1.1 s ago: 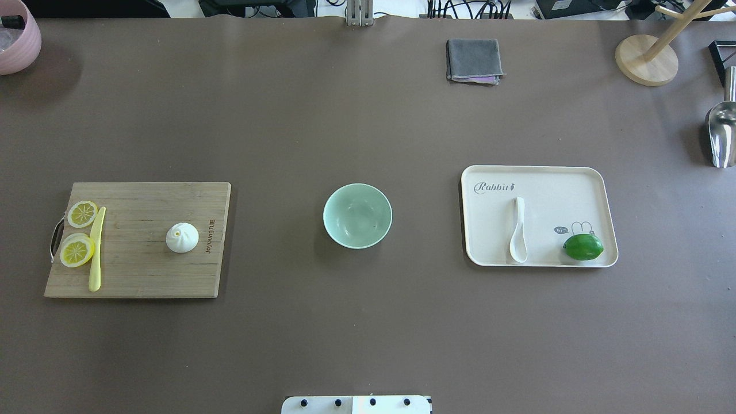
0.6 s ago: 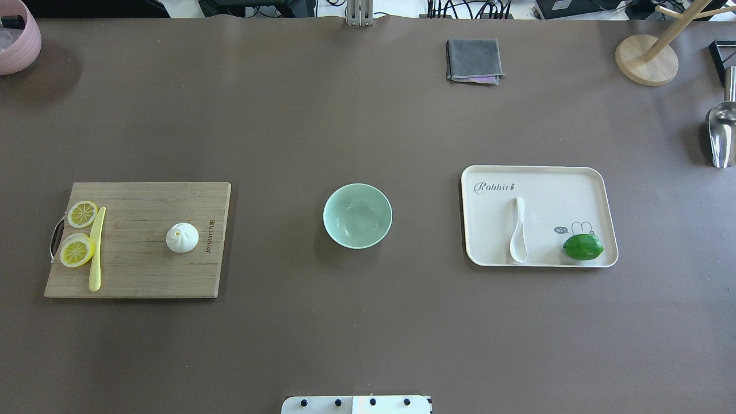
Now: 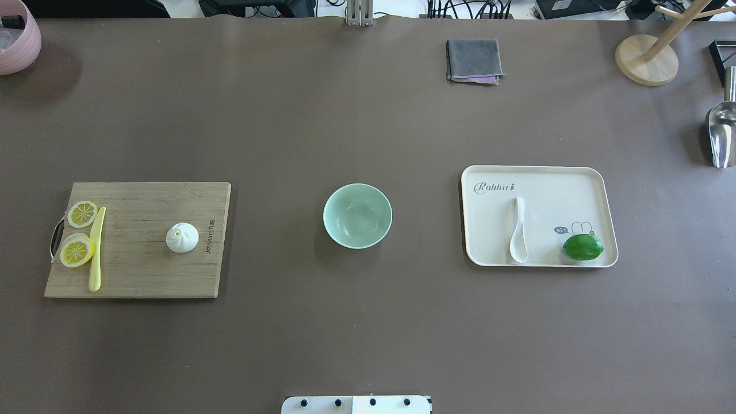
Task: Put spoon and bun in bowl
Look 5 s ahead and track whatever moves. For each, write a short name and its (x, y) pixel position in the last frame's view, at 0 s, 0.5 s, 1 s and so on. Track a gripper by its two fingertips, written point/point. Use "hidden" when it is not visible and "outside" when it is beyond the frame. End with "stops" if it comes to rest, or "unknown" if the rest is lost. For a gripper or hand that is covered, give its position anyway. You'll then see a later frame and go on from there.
white ceramic spoon: (519, 232) (519, 232) (519, 232) (519, 232) (519, 232) (519, 232) (519, 232) (471, 220) (424, 207) (382, 197) (376, 202)
white steamed bun: (182, 238) (182, 238) (182, 238) (182, 238) (182, 238) (182, 238) (182, 238) (182, 238) (182, 238) (189, 236) (237, 222)
robot's left gripper: outside outside outside (12, 144)/(51, 143) (76, 146)/(116, 141) (87, 147)/(128, 141) (88, 146)/(128, 140) (107, 166)/(147, 160) (137, 208)/(176, 207) (158, 229)/(192, 230) (190, 236)/(201, 236)
robot's right gripper: outside outside (657, 135)/(701, 135) (546, 179)/(588, 184) (509, 215)/(549, 220) (500, 217)/(534, 223) (511, 222)/(522, 224) (483, 213)/(491, 214) (416, 187)/(424, 190) (381, 178)/(388, 182) (374, 165)/(392, 174)

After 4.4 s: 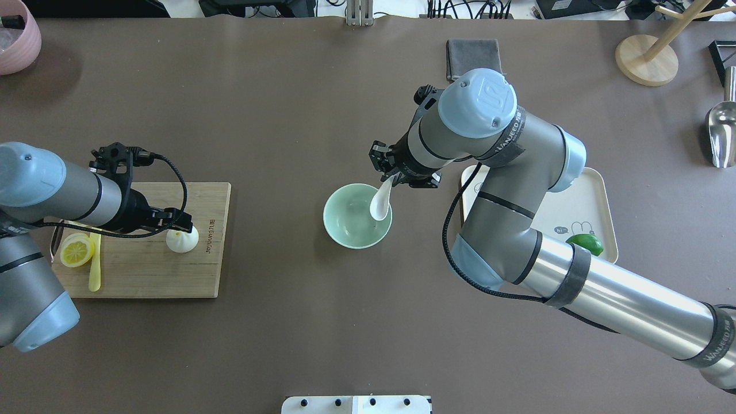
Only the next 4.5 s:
white ceramic spoon: (383, 197) (377, 201) (370, 206) (364, 211) stops
white steamed bun: (182, 238) (230, 224) (278, 211) (322, 200) (340, 209) (345, 211) stops
robot's left gripper: (155, 226)/(190, 228) (186, 236)/(199, 237) (239, 218)/(244, 218) (323, 195)/(328, 194) (305, 192)/(338, 187) (160, 156)/(199, 158) outside/(31, 145) outside outside outside
robot's right gripper: (384, 178)/(392, 181) (375, 171)/(387, 178) (403, 125)/(443, 148) (488, 120)/(529, 141) (534, 122)/(575, 140) (606, 133)/(647, 144) (708, 143)/outside outside outside outside

